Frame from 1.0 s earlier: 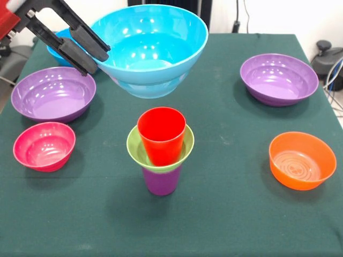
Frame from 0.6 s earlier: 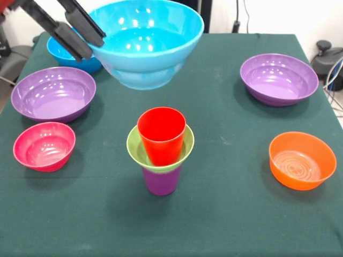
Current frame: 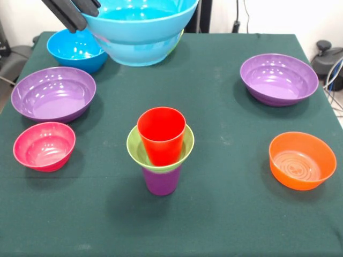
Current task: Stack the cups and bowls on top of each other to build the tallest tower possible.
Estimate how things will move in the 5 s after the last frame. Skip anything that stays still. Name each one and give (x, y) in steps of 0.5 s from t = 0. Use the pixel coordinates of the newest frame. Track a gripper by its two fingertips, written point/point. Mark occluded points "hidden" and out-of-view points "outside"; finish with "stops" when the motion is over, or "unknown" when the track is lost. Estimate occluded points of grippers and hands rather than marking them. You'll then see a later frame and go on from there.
large light blue bowl: (138, 19) (136, 29) (134, 45) (132, 53) (132, 64) (144, 69) (153, 71) (158, 71) (156, 74) stops
gripper: (92, 12)/(92, 12) (90, 24)/(90, 24) (90, 40)/(90, 40) (90, 50)/(90, 50) (90, 62)/(90, 62) (103, 69)/(103, 69) (115, 72)/(115, 72) (120, 73)/(120, 73) (118, 76)/(118, 76) stops

